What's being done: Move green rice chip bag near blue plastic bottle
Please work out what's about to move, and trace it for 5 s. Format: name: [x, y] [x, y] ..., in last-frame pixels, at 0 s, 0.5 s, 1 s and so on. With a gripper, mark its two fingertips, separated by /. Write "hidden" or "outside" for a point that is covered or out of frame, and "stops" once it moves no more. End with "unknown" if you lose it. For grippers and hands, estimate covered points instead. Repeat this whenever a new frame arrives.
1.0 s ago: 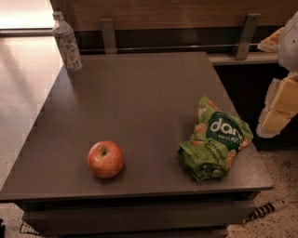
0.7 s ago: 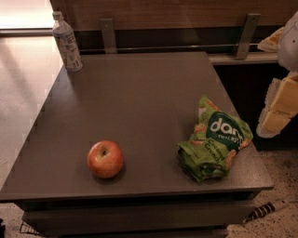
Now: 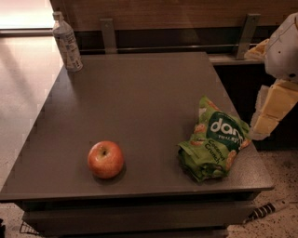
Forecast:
green rice chip bag: [214, 141] [214, 141] [214, 141] [214, 142] [212, 144] [207, 139] [205, 137] [205, 135] [204, 134] [210, 128] [227, 114]
robot gripper with yellow fingers: [245, 56]/[255, 137] [225, 72]/[239, 148] [205, 87]/[222, 160] [197, 104]/[214, 179] [193, 117]/[210, 191] [187, 120]/[199, 184] [186, 122]/[195, 180] [185, 122]/[192, 176] [185, 122]/[191, 173] [190, 118]/[197, 164] [205, 103]/[213, 146]

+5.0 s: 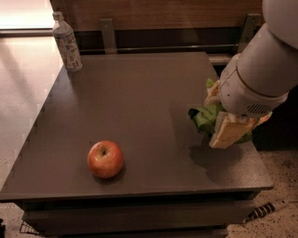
green rice chip bag: [227, 114] [230, 82] [219, 49] [208, 47] [186, 39] [159, 28] [131, 30] [121, 38] [115, 45] [107, 44] [102, 42]
robot gripper with yellow fingers: [205, 103]/[213, 146] [209, 70]/[217, 115] [206, 32]/[211, 78] [198, 30]/[201, 75] [177, 24]/[182, 65] [151, 16]/[158, 53] [119, 22]/[133, 52] [111, 32]/[126, 59] [106, 37]/[119, 63] [96, 39]/[110, 63] [90, 37]/[104, 61]

